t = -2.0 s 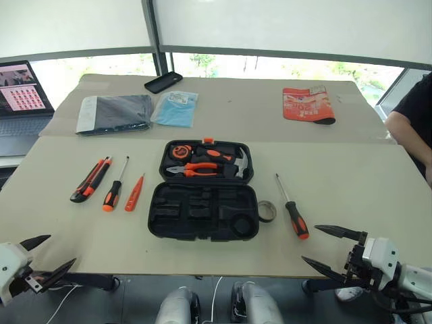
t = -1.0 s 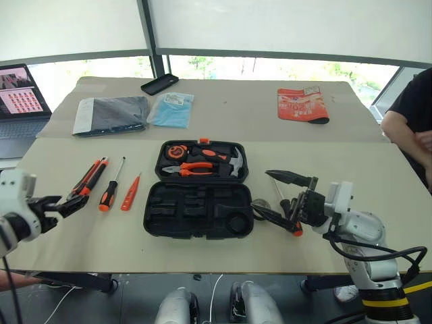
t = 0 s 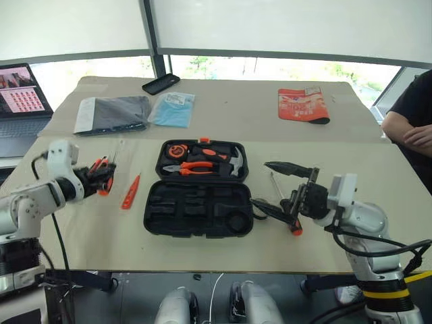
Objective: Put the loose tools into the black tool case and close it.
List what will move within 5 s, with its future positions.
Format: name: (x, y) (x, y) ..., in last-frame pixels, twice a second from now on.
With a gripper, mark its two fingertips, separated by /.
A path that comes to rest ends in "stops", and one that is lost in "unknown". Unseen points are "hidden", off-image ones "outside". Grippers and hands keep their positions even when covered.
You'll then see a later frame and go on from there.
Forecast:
black and orange screwdriver: (110, 171) (193, 187) (194, 190) (200, 190) stops
black and orange screwdriver: (293, 210) (293, 210) (293, 210) (293, 210) (293, 210) (293, 210) (294, 209) (296, 206) (298, 203) (264, 199) (212, 200)
left gripper: (115, 165)/(113, 173) (184, 185)/(181, 191) (188, 188)/(185, 194) (201, 185)/(198, 196) (207, 179)/(208, 185) (201, 182)/(203, 194) (188, 178)/(193, 202) (190, 186)/(195, 216) (192, 193)/(197, 229) (168, 197)/(179, 229) (138, 202)/(155, 229)
right gripper: (264, 163)/(250, 199) (271, 165)/(260, 200) (264, 171)/(254, 206) (261, 178)/(251, 212) (264, 183)/(252, 215) (297, 200)/(279, 226) (333, 217)/(312, 236) (323, 212)/(306, 228) (312, 207)/(300, 219) (279, 198)/(272, 210) (231, 193)/(229, 203)

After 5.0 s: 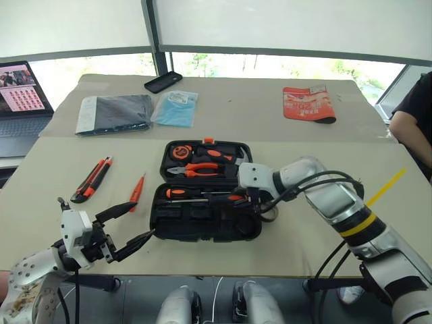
black and orange screwdriver: (212, 200) (218, 199) (217, 200) (217, 200) (218, 200) stops
orange voltage tester pen: (134, 194) (134, 194) (134, 194) (134, 194) (134, 194) (134, 194) (134, 194) (134, 194) (131, 192) (153, 192) (190, 196)
left gripper: (138, 202)/(155, 229) (138, 196)/(156, 223) (136, 195)/(155, 221) (136, 196)/(155, 222) (111, 207)/(133, 227) (69, 224)/(97, 233) (52, 224)/(83, 227) (111, 194)/(136, 195) (131, 186)/(140, 187) (154, 187)/(157, 191) (189, 191)/(187, 200)
right gripper: (231, 193)/(229, 203) (234, 194)/(232, 203) (229, 176)/(236, 194) (215, 192)/(217, 198) (226, 194)/(225, 203) (252, 189)/(248, 207) (273, 181)/(265, 208) (272, 156)/(262, 190) (272, 152)/(263, 190) (276, 163)/(268, 200) (285, 177)/(276, 213)

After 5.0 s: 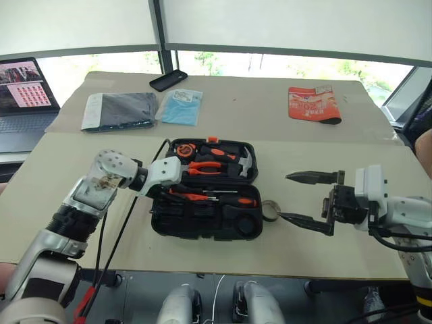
black tool case: (204, 192) (204, 192) (205, 192) (208, 191) stops
left gripper: (189, 191)/(187, 200) (189, 196)/(186, 204) (190, 198)/(187, 205) (196, 193)/(194, 199) (202, 188)/(200, 193) (199, 199)/(199, 203) (199, 200)/(200, 204) (198, 197)/(198, 202) (177, 177)/(183, 187) (66, 216)/(96, 218) (55, 187)/(86, 184)
right gripper: (285, 177)/(276, 213) (284, 176)/(275, 212) (281, 176)/(272, 212) (278, 178)/(269, 214) (275, 180)/(265, 216) (274, 181)/(265, 217) (273, 183)/(263, 217) (271, 185)/(262, 218) (279, 181)/(268, 215) (289, 189)/(276, 221) (265, 186)/(253, 221)

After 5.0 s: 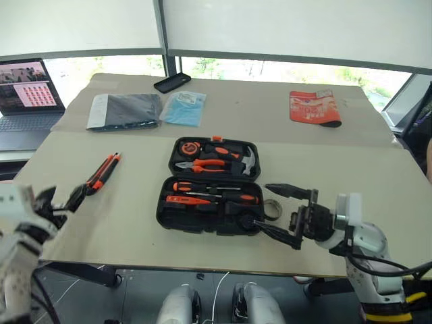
orange and black utility knife: (100, 174) (96, 176) (107, 180) (174, 201) (196, 213) (203, 214) (201, 219) (201, 220) (201, 221) stops
left gripper: (55, 187)/(86, 184) (101, 171)/(117, 170) (111, 172)/(119, 173) (175, 193)/(175, 205) (199, 206)/(196, 220) (206, 205)/(204, 221) (206, 201)/(206, 219) (204, 204)/(204, 214) (204, 207)/(204, 212) (207, 210)/(206, 215) (177, 189)/(181, 216)
right gripper: (265, 186)/(253, 221) (253, 184)/(244, 221) (258, 187)/(248, 225) (281, 189)/(272, 226) (285, 192)/(275, 229) (282, 192)/(271, 229) (280, 192)/(269, 228) (281, 191)/(270, 227) (283, 192)/(271, 226) (283, 194)/(271, 227) (315, 212)/(302, 243)

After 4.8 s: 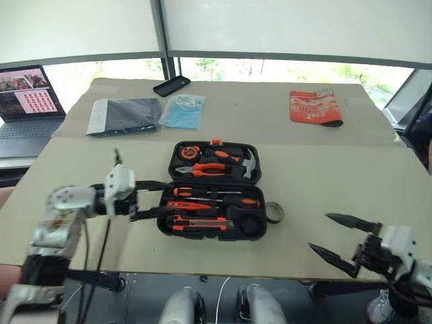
roll of black tape: (271, 210) (271, 210) (272, 211) (278, 212) (272, 214) (257, 215) (256, 220) (251, 223) (247, 223) (244, 222) (251, 229)
left gripper: (173, 186)/(180, 209) (182, 194)/(184, 228) (187, 204)/(188, 242) (186, 208)/(185, 247) (180, 208)/(178, 248) (173, 209)/(173, 248) (168, 206)/(171, 245) (170, 198)/(173, 236) (167, 190)/(169, 211) (161, 181)/(163, 183) (158, 179)/(164, 184)
right gripper: (325, 215)/(308, 244) (300, 209)/(293, 241) (278, 211)/(277, 239) (274, 217)/(272, 230) (267, 219)/(265, 226) (251, 219)/(250, 229) (249, 218)/(252, 244) (256, 212)/(259, 244) (258, 197)/(260, 216) (257, 180)/(259, 183) (269, 175)/(265, 181)

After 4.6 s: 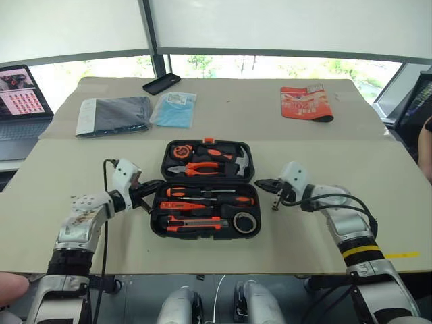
black tool case: (206, 190) (213, 198) (220, 206) (223, 211) (222, 211) (220, 206) (221, 186) (224, 194) (224, 186) (224, 189) (222, 203)
black and orange screwdriver: (198, 192) (203, 199) (209, 207) (211, 211) (210, 211) (209, 208) (210, 195) (212, 197) (213, 193) (213, 194) (213, 197)
black and orange screwdriver: (221, 200) (228, 208) (234, 216) (237, 220) (236, 220) (234, 217) (234, 202) (236, 205) (237, 198) (236, 200) (236, 206)
orange voltage tester pen: (184, 206) (190, 214) (196, 223) (198, 229) (197, 229) (197, 225) (199, 210) (199, 210) (197, 199) (197, 202) (199, 209)
orange and black utility knife: (193, 223) (200, 233) (207, 243) (210, 249) (209, 249) (208, 245) (210, 228) (209, 226) (207, 206) (206, 212) (207, 231)
roll of black tape: (244, 222) (253, 231) (262, 241) (266, 247) (266, 247) (264, 242) (263, 225) (263, 226) (266, 206) (265, 213) (261, 233)
left gripper: (164, 180)/(165, 182) (156, 179)/(164, 185) (149, 177)/(162, 187) (171, 177)/(175, 183) (180, 182)/(180, 186) (179, 179)/(178, 183) (167, 165)/(168, 169) (158, 177)/(163, 182) (160, 172)/(171, 184) (166, 168)/(173, 180) (165, 179)/(168, 185)
right gripper: (254, 182)/(256, 184) (272, 173)/(268, 180) (290, 165)/(279, 176) (271, 172)/(267, 177) (260, 181)/(260, 185) (260, 179)/(260, 182) (269, 164)/(267, 169) (278, 180)/(274, 184) (276, 180)/(272, 184) (277, 181)/(273, 185) (283, 190)/(277, 196)

